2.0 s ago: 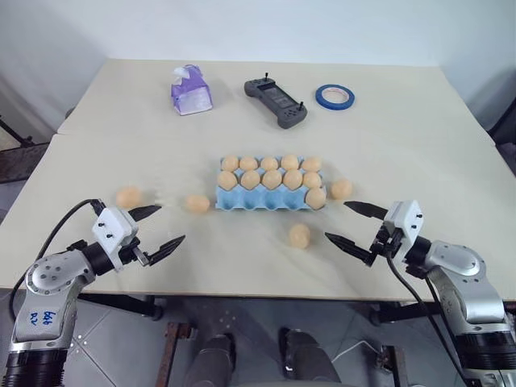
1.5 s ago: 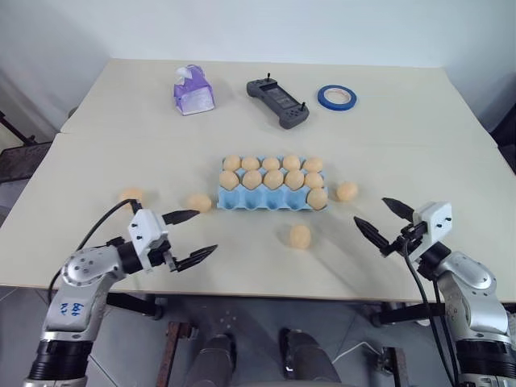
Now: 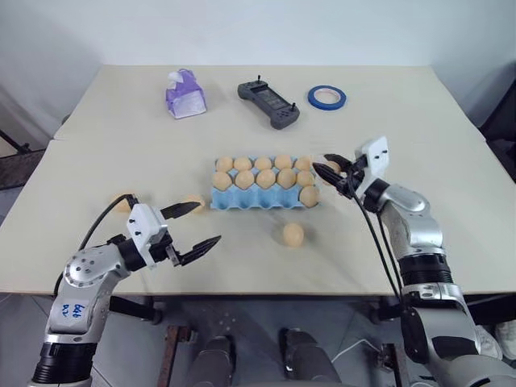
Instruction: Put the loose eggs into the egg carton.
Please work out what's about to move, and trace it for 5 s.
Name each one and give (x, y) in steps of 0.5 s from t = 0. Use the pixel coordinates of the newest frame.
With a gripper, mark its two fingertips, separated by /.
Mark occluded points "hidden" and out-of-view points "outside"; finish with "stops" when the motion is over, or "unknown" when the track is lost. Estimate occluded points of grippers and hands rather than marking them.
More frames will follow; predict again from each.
brown egg: (331, 171) (312, 183) (294, 196) (293, 196) (291, 196) (292, 196) (293, 196) (291, 196) (297, 198) stops
brown egg: (293, 235) (296, 236) (299, 237) (298, 237) (294, 233) (285, 219) (276, 205) (269, 195) (276, 197) stops
brown egg: (193, 204) (196, 204) (199, 203) (198, 203) (195, 203) (196, 203) (197, 203) (195, 204) (203, 200) (198, 189) (188, 193)
brown egg: (123, 202) (128, 200) (132, 198) (130, 199) (128, 200) (129, 199) (130, 199) (127, 200) (138, 197) stops
left gripper: (201, 203)/(222, 235) (191, 206)/(213, 237) (182, 209)/(205, 238) (191, 217)/(209, 249) (193, 224)/(210, 257) (168, 216)/(192, 242) (143, 207)/(174, 227) (128, 213)/(162, 227) (152, 205)/(183, 219) (189, 188)/(211, 201) (202, 192)/(212, 196)
right gripper: (324, 156)/(312, 163) (328, 183)/(314, 203) (331, 211)/(316, 244) (311, 215)/(297, 246) (296, 214)/(282, 243) (296, 205)/(281, 234) (297, 196)/(280, 225) (308, 208)/(294, 242) (313, 212)/(303, 249) (305, 210)/(293, 247) (303, 211)/(290, 247)

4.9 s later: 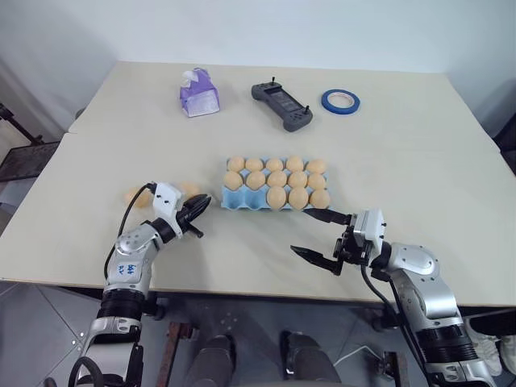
brown egg: (189, 192) (182, 199) (172, 197) (158, 193) (164, 185) (173, 182) (181, 184) (219, 185) (241, 194) (252, 198) (250, 199)
brown egg: (138, 198) (140, 197) (140, 197) (138, 198) (136, 197) (141, 189) (132, 188) (123, 188) (108, 189) (100, 189) (103, 191)
left gripper: (206, 194)/(211, 197) (188, 182)/(215, 195) (189, 176)/(217, 189) (172, 165)/(204, 175) (153, 168)/(190, 172) (156, 171)/(192, 173) (177, 176)/(200, 180) (231, 170)/(244, 187) (248, 171)/(264, 198) (237, 168)/(257, 194) (120, 194)/(157, 204)
right gripper: (303, 210)/(290, 246) (300, 216)/(289, 252) (299, 216)/(288, 253) (298, 219)/(287, 256) (295, 222)/(285, 258) (292, 215)/(282, 252) (293, 216)/(282, 252) (303, 218)/(290, 252) (308, 218)/(292, 252) (306, 217)/(291, 252) (296, 216)/(285, 255)

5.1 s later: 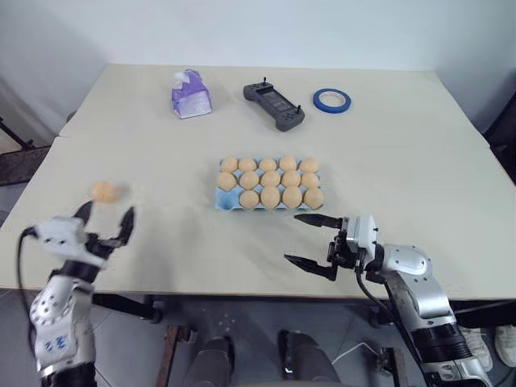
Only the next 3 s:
brown egg: (104, 192) (114, 186) (100, 185) (103, 186) (104, 185) (206, 188) (231, 196)
left gripper: (92, 201)/(132, 206) (76, 191)/(115, 185) (87, 168)/(130, 162) (87, 179)/(128, 175) (93, 181)/(118, 177) (213, 176)/(224, 188) (235, 177)/(248, 196)
right gripper: (293, 216)/(284, 256) (281, 210)/(273, 251) (282, 210)/(273, 249) (285, 209)/(274, 248) (285, 209)/(274, 247) (295, 211)/(282, 248) (298, 211)/(284, 246)

